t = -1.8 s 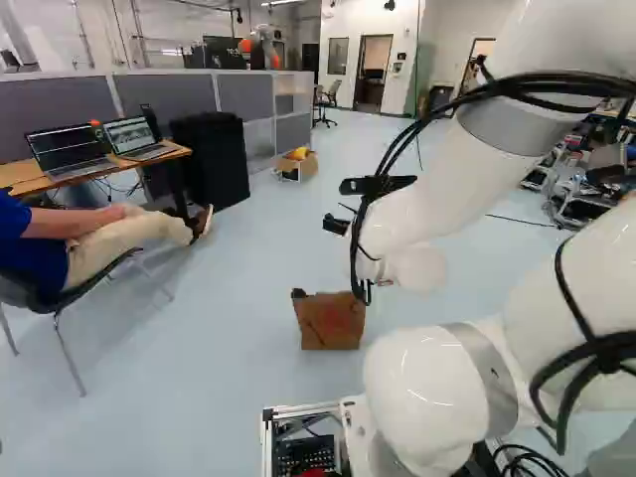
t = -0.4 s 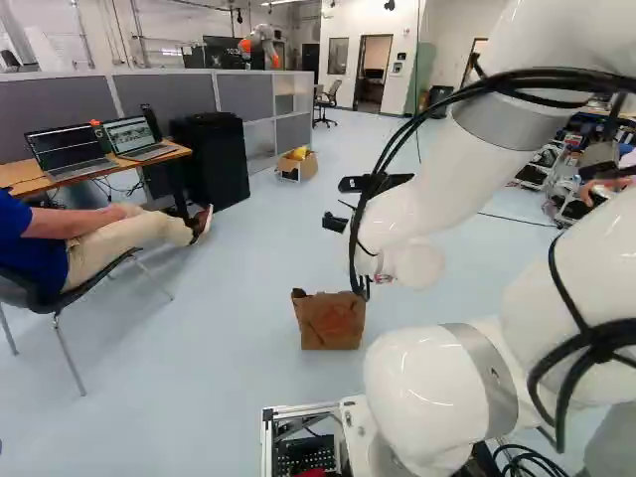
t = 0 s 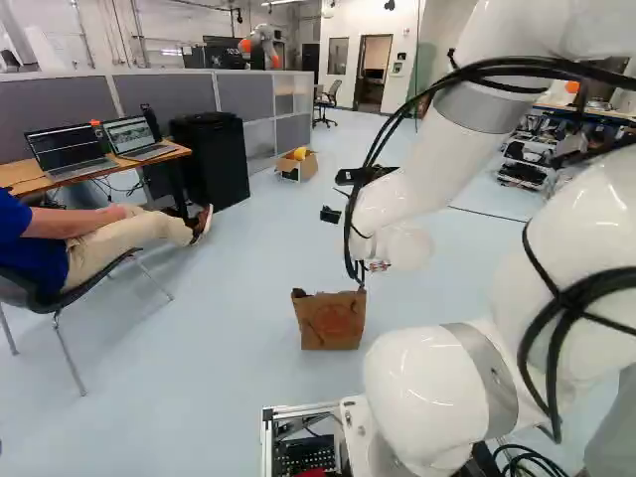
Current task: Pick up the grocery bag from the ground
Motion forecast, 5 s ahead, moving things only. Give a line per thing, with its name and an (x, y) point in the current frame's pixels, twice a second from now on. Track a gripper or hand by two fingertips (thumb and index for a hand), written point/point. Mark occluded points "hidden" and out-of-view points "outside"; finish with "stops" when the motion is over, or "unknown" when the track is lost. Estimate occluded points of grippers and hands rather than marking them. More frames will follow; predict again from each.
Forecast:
human hand on the right: outside outside (608, 195)/(593, 216) (615, 198)/(600, 220) (621, 200)/(606, 223) (622, 200)/(608, 223) (623, 201)/(609, 223) (624, 201)/(610, 224) (621, 200)/(608, 222) stops
robot's right gripper: (326, 211)/(367, 209) (321, 199)/(359, 198) (317, 218)/(351, 216) (311, 238)/(342, 236) (311, 256)/(341, 253) (311, 271)/(339, 262) (314, 288)/(333, 267) (319, 302)/(326, 275) (319, 312)/(325, 285) (319, 311)/(323, 292) (321, 302)/(321, 302)

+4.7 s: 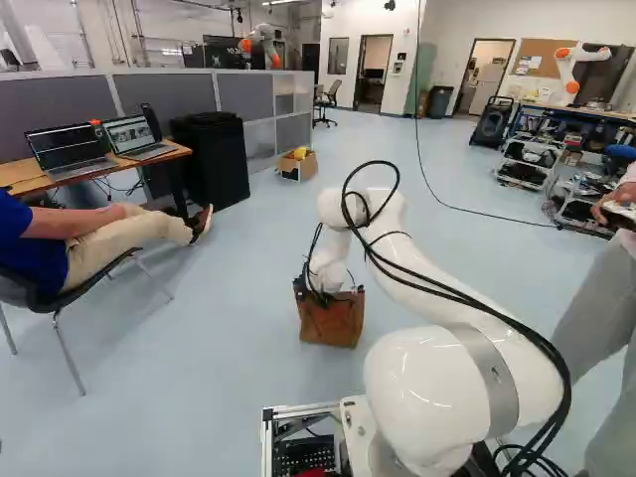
brown paper grocery bag: (330, 315) (330, 310) (331, 306) (331, 301) (333, 290) (334, 279) (335, 267) (336, 254) (337, 243) stops
human hand on the right: (616, 202)/(604, 224) (617, 200)/(606, 223) (617, 199)/(608, 222) (618, 198)/(609, 222) (621, 196)/(612, 219) (619, 192)/(612, 215) (620, 193)/(615, 217) (621, 196)/(615, 219) (619, 198)/(610, 221) (611, 200)/(597, 223) (593, 204)/(581, 228)
robot's right gripper: (320, 307)/(322, 297) (321, 302)/(321, 302) (322, 294)/(322, 293) (322, 283)/(322, 283) (323, 272)/(323, 272) (324, 260)/(324, 260) (325, 248)/(325, 247) (326, 234)/(326, 233) (327, 221)/(327, 220) stops

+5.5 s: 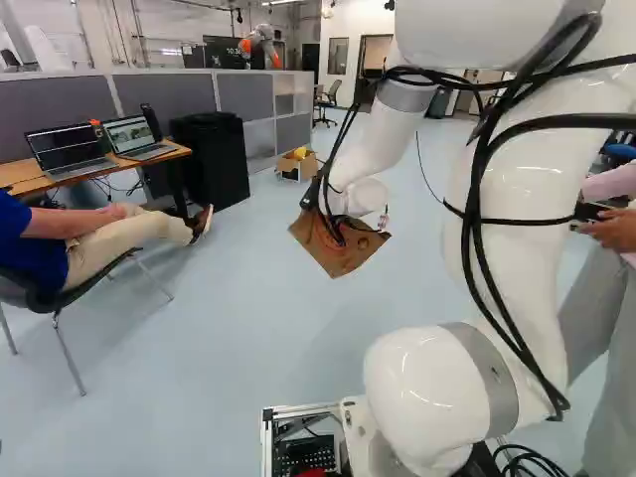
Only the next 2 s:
brown paper grocery bag: (339, 236) (341, 232) (343, 225) (346, 222) (349, 222)
human hand on the right: (599, 214)/(581, 230) outside outside (552, 186)/(543, 201) (566, 194)/(556, 211)
robot's right gripper: (331, 216)/(331, 215) (335, 213)/(335, 212) (339, 212)/(340, 211) (343, 213)/(344, 212) (346, 214)/(346, 214)

